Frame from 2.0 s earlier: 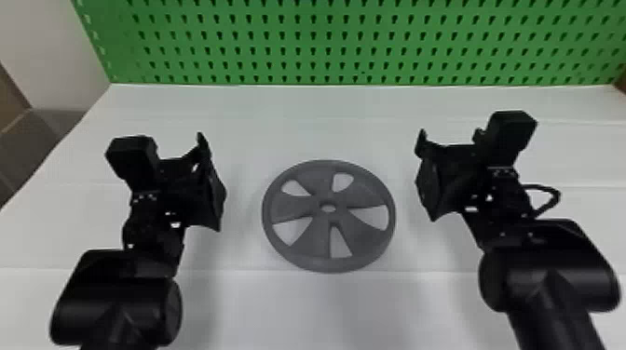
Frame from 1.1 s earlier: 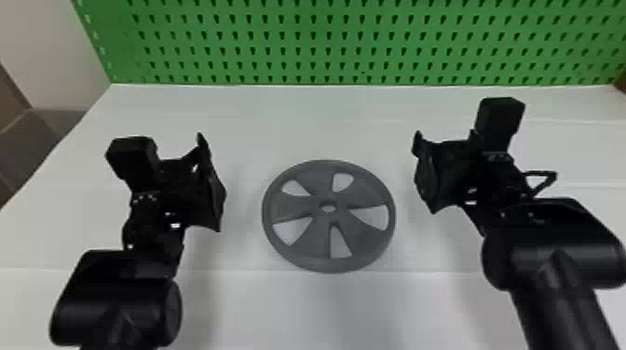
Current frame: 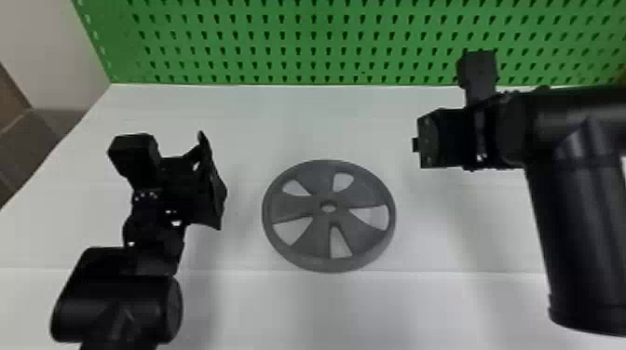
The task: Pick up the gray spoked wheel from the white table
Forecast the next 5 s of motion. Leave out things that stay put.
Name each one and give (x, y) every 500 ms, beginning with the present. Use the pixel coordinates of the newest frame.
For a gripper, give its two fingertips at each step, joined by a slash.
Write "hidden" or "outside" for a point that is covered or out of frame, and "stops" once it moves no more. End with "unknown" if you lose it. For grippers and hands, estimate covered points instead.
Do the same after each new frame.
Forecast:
robot's left gripper: (162, 140)/(206, 137) (163, 136)/(207, 134) (165, 134)/(209, 132) (167, 131)/(211, 130) (169, 129)/(213, 129) (169, 127)/(213, 128) (169, 125)/(214, 127) stops
robot's right gripper: (419, 147)/(468, 143) (422, 144)/(471, 141) (418, 163)/(465, 160) (411, 181)/(456, 177) (401, 183)/(446, 180) (376, 205)/(419, 201) (371, 211)/(414, 206) (379, 211)/(422, 208) (381, 218)/(424, 215) (378, 227)/(421, 223) (378, 230)/(420, 227)

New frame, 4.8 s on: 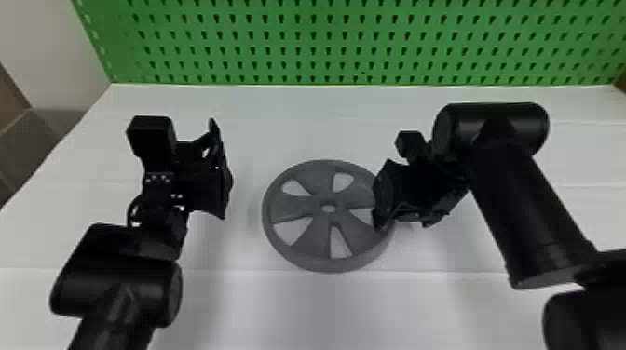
gray spoked wheel: (329, 214) (332, 224) (335, 233) (337, 240) (336, 242) (336, 241) (337, 217) (337, 185) (334, 138) (336, 107) (360, 88)
robot's right gripper: (378, 229)/(420, 226) (379, 231)/(419, 229) (386, 235)/(407, 233) (393, 233)/(400, 232) (394, 232)/(399, 231) (394, 230)/(399, 230) (392, 220)/(397, 219) (396, 183)/(401, 183) (392, 134)/(397, 134) (393, 105)/(398, 106) (422, 89)/(427, 90)

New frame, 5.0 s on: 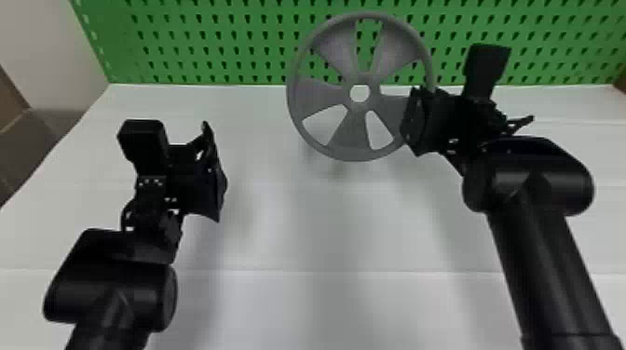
gray spoked wheel: (360, 88) (366, 81) (382, 87) (382, 91) (382, 95) (380, 97) stops
robot's right gripper: (422, 89)/(427, 90) (433, 82)/(438, 83) (452, 87)/(457, 87) (454, 94)/(460, 94) (452, 96)/(458, 96) (451, 96)/(457, 96) (448, 96)/(454, 96) stops

